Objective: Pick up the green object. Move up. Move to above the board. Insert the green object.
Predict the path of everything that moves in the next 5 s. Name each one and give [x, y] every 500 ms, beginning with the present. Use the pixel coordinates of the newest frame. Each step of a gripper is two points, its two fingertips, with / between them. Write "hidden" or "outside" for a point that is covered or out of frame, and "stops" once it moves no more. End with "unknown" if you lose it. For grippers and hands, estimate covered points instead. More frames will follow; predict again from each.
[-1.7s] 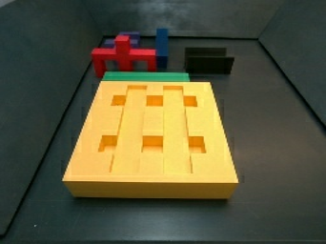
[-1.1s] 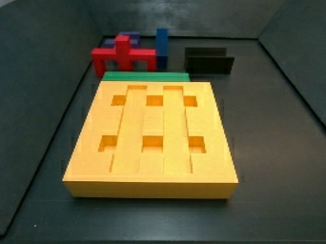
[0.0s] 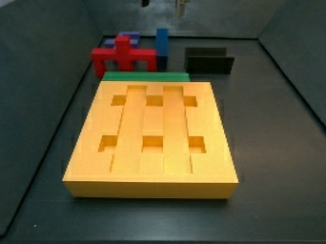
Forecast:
white robot gripper: [145, 7]/[179, 17] [149, 14]/[174, 28] [153, 22]/[168, 38] [158, 29]/[163, 48] [153, 41]/[155, 59] [149, 52]/[148, 71] [148, 59]/[148, 77] [153, 59]/[153, 77] [164, 61]/[164, 79] [167, 69]/[167, 87] [164, 71]/[163, 90]

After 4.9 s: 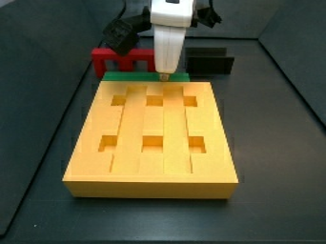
green rectangular bar: [146, 83] [146, 83] [146, 83] [146, 82] [146, 81] [145, 82] [143, 82] [143, 75] [141, 39] [139, 0] hidden
white robot gripper: [164, 71]/[164, 90] [163, 72]/[163, 90] [163, 73]/[162, 90] [162, 74]/[162, 89] [162, 77]/[161, 86] [161, 78]/[161, 87] [159, 78]/[158, 87] [158, 70]/[158, 78] [159, 58]/[158, 67] outside outside

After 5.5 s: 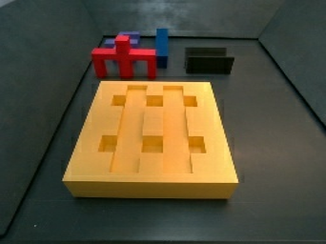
green rectangular bar: hidden hidden hidden hidden [144, 7] [148, 39] [151, 72] [150, 89] [147, 102] [144, 108] [142, 109]
white robot gripper: outside outside outside outside outside outside [140, 59]/[169, 61] [138, 69]/[166, 71] [136, 82]/[163, 84] [134, 89]/[160, 91] [131, 90]/[157, 92]

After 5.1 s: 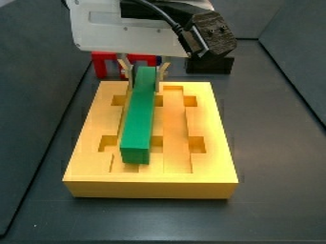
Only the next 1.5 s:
green rectangular bar: [141, 110] [124, 113] [128, 116] [131, 118]
white robot gripper: [131, 90]/[157, 92] [115, 91]/[141, 93] [118, 95]/[144, 97] [121, 98]/[146, 99]

